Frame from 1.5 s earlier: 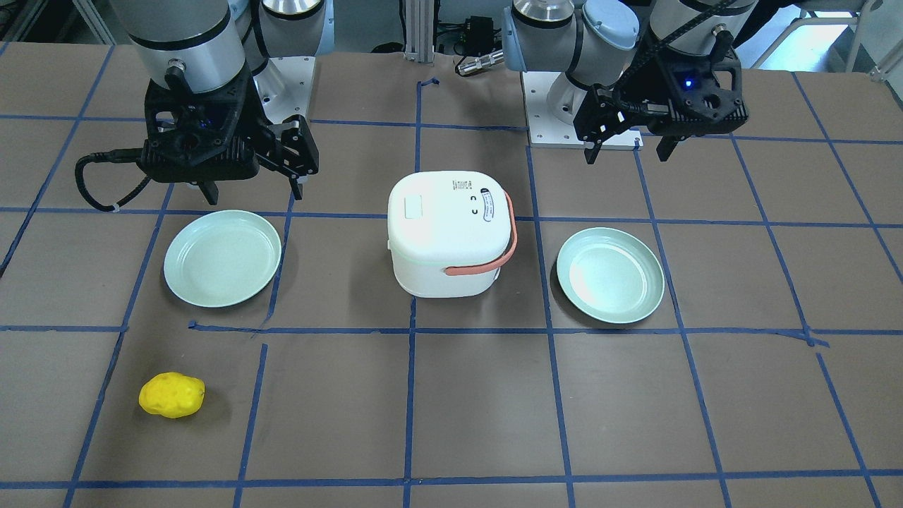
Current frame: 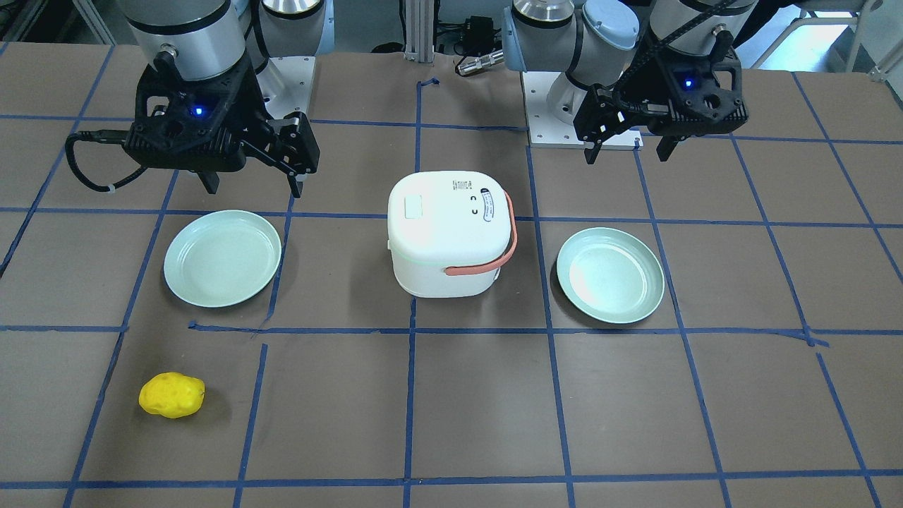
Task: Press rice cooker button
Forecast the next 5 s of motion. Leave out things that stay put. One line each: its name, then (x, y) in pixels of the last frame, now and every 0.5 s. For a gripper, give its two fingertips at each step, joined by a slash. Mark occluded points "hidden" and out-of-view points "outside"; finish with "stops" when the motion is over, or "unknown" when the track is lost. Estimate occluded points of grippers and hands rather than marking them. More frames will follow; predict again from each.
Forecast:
robot's right gripper: (295, 192)/(218, 187) (305, 197)/(230, 192) (341, 204)/(303, 202) (379, 201)/(379, 201) (396, 203)/(396, 203) (402, 212)/(401, 212) (407, 213)/(407, 213) (412, 210)/(412, 210) (412, 210)/(411, 210) (401, 213)/(384, 213) (358, 202)/(287, 205)

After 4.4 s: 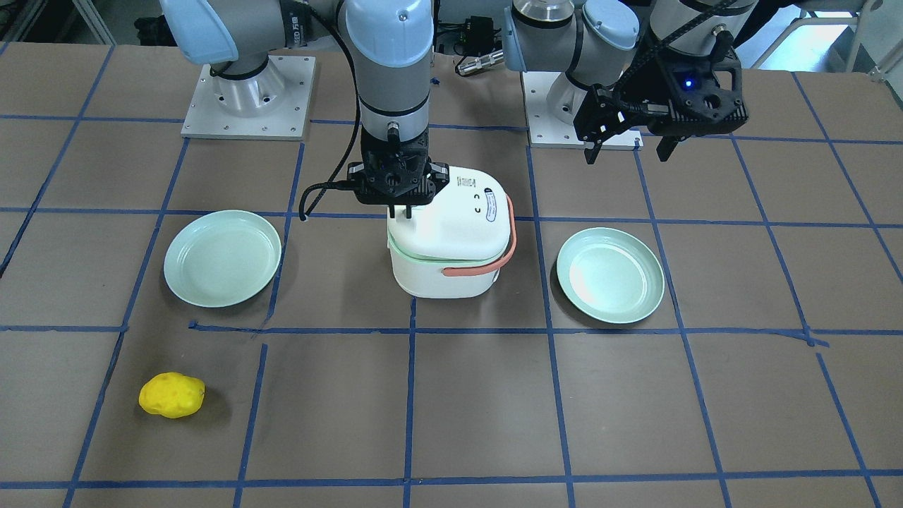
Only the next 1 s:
robot's right gripper: (404, 213)/(397, 213) (371, 204)/(310, 205) (297, 206)/(216, 208)

